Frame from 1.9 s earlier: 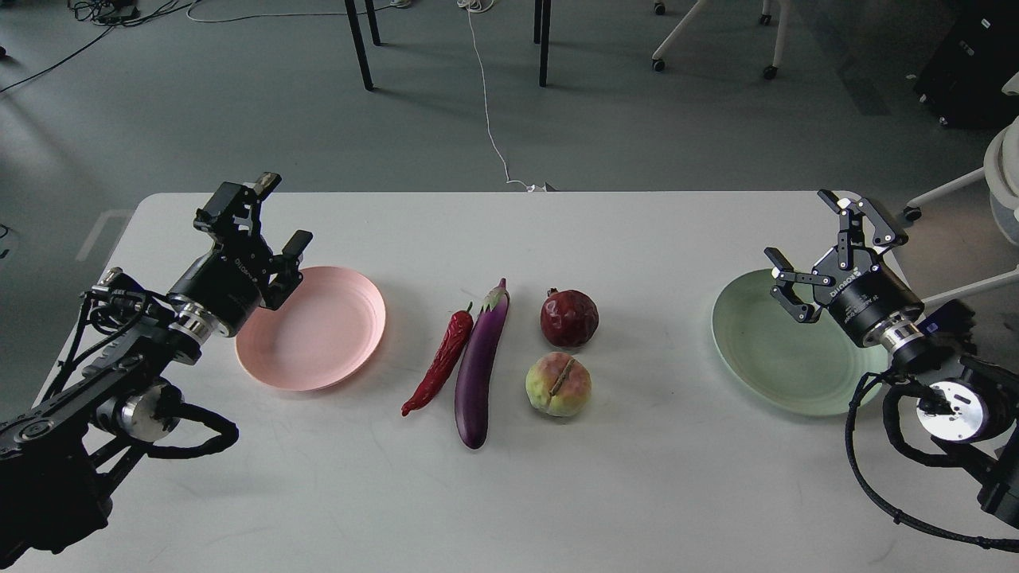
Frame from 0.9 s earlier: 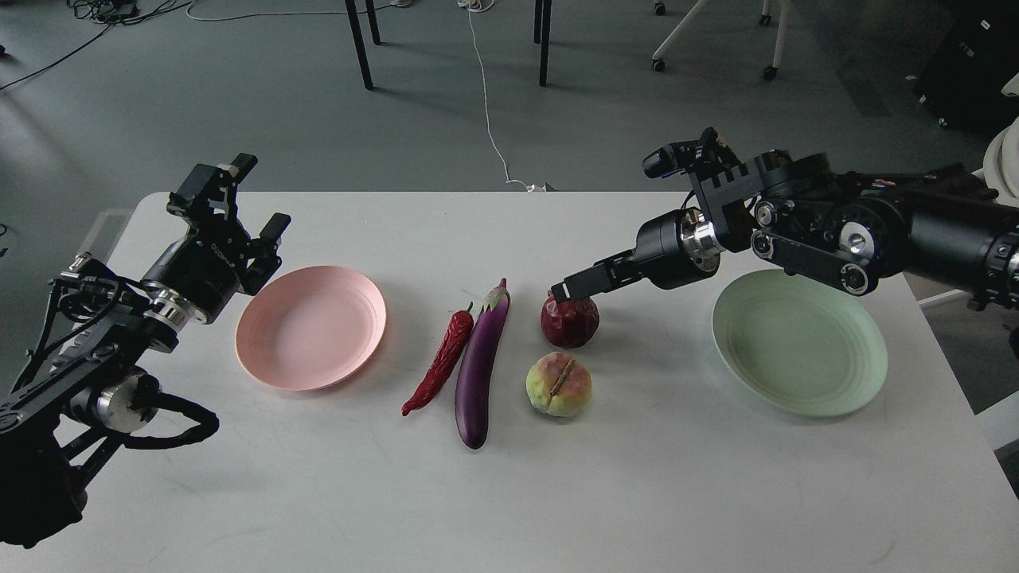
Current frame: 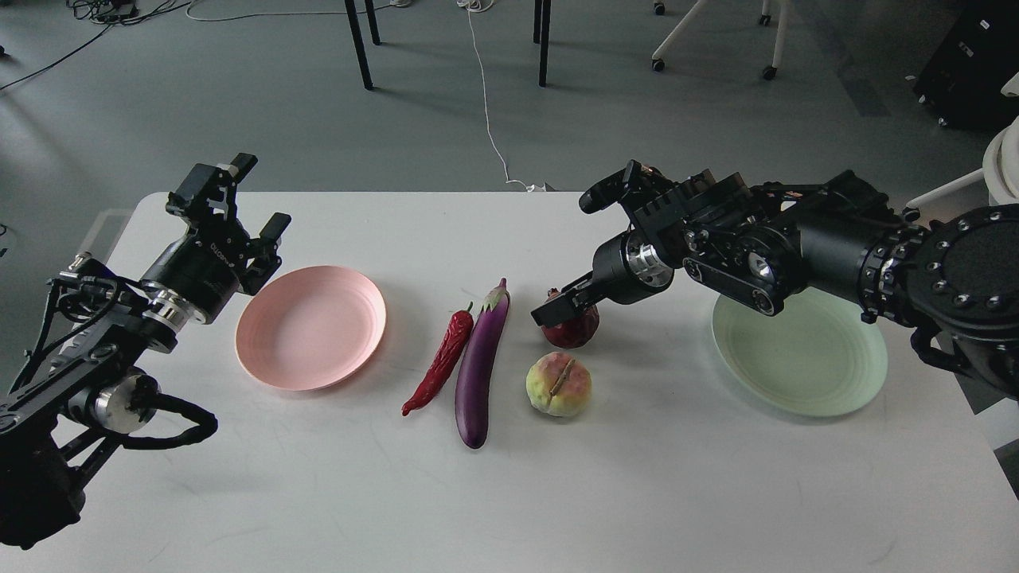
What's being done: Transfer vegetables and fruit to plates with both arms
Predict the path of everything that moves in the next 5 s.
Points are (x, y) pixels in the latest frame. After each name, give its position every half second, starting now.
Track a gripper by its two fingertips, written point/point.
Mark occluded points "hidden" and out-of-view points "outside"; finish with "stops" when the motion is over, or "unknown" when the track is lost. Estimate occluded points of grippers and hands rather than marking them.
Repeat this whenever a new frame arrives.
dark red pomegranate: (568, 318) (575, 326) (595, 297) (733, 284) (823, 302) (800, 297) (801, 294) hidden hidden hidden (791, 294)
yellow-pink peach: (559, 385) (559, 385) (559, 385) (559, 385) (559, 385) (559, 385) (559, 385) (559, 385) (559, 385) (559, 385) (596, 320)
robot's right gripper: (536, 319)/(579, 292) (545, 323)/(570, 306) (560, 293)/(578, 280) (713, 247)/(735, 239) (803, 284)/(829, 277) (761, 267)/(810, 251) (566, 313)/(603, 282) (508, 392)/(538, 346) (521, 399)/(548, 352) (532, 400)/(549, 371) (559, 337)/(572, 318)

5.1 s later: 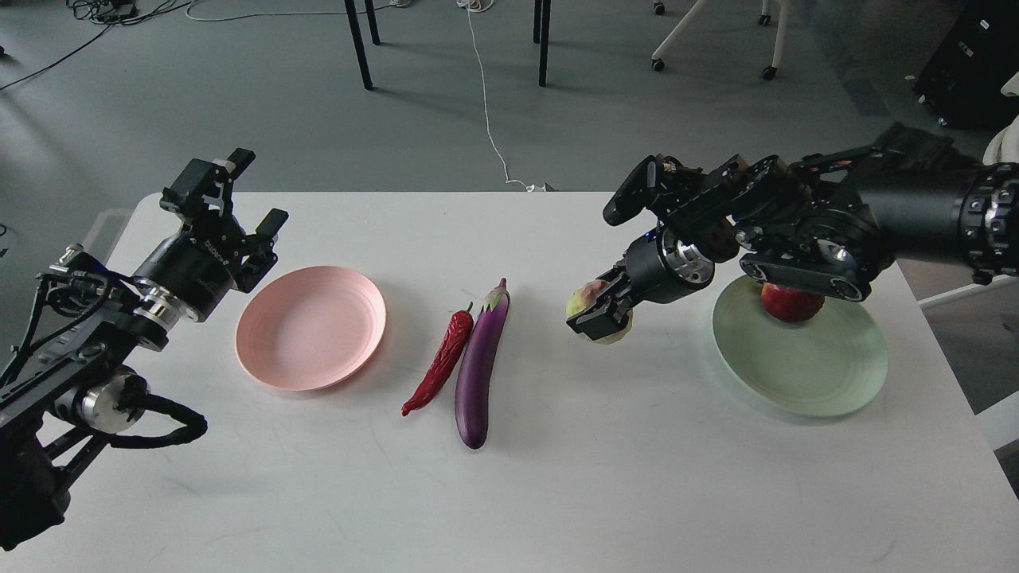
yellow-pink peach: (600, 312) (758, 330) (781, 341) (761, 346) stops
long purple eggplant: (479, 364) (479, 364) (479, 364) (479, 364) (479, 364) (479, 364) (479, 364) (481, 366) (492, 365) (504, 351) (528, 321)
red chili pepper: (443, 361) (443, 361) (443, 361) (443, 361) (443, 361) (443, 361) (443, 361) (452, 364) (463, 370) stops
robot's left gripper: (243, 151)/(279, 207) (248, 152)/(284, 207) (247, 151)/(283, 207) (245, 150)/(281, 206) (291, 149)/(319, 205) (445, 258)/(417, 271) (497, 354)/(456, 320) (492, 370)/(453, 339) (497, 377)/(474, 357) (482, 367)/(478, 363) (508, 351)/(503, 348)
robot's right gripper: (573, 323)/(586, 305) (754, 327)/(771, 308) (767, 351)/(805, 316) (675, 214)/(713, 221) (726, 114)/(684, 176) (833, 148)/(782, 204) (848, 144)/(795, 199) (855, 146)/(802, 202) stops

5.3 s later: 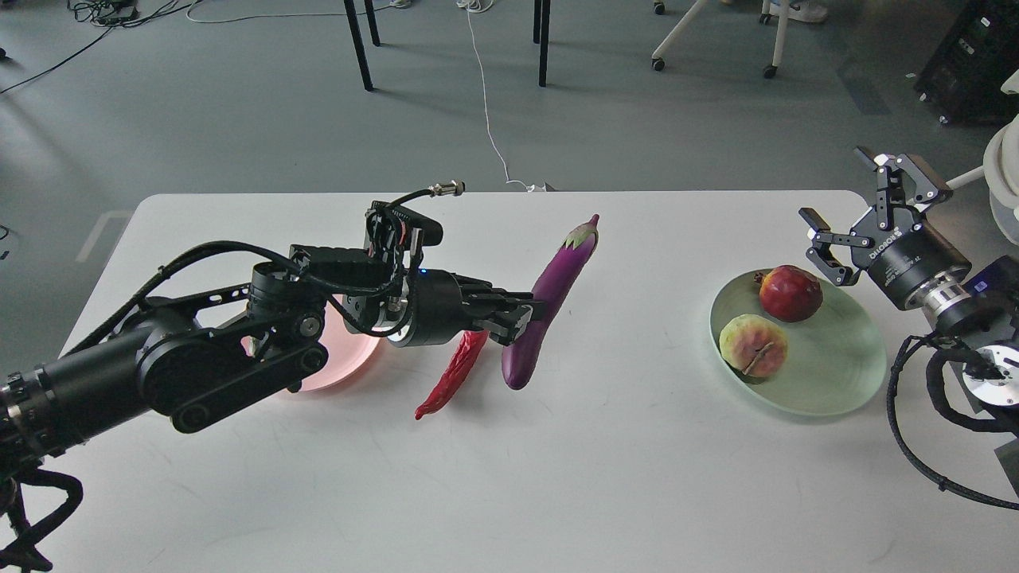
long purple eggplant: (543, 302) (423, 254) (318, 269) (275, 299) (269, 308) stops
red chili pepper: (459, 366) (459, 366) (459, 366) (459, 366) (459, 366) (459, 366) (459, 366) (459, 365) (462, 345) (415, 297) (341, 285)
robot's left gripper: (537, 304)/(531, 301) (416, 241)/(410, 240) (295, 279)/(285, 279) (272, 305)/(241, 304) (275, 294)/(222, 291) (416, 287)/(370, 264) (470, 368)/(430, 332) (463, 376)/(434, 354) (463, 365)/(459, 362) (428, 279)/(423, 279) (336, 280)/(328, 283)

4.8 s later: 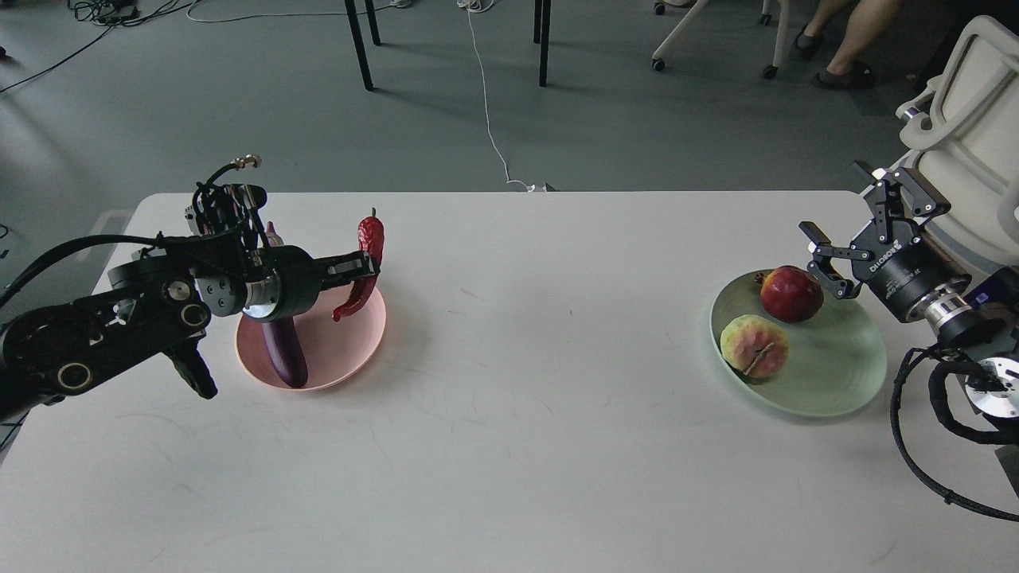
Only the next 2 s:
red chili pepper: (365, 267) (317, 302) (336, 322) stops
robot's left gripper: (378, 265)/(372, 267) (336, 291)/(300, 306) (348, 255)/(301, 280) (274, 45)/(298, 111) (251, 111)/(289, 169)
robot's right gripper: (856, 163)/(805, 219) (854, 164)/(803, 219) (853, 163)/(802, 218) (831, 137)/(779, 194) (798, 134)/(743, 190)

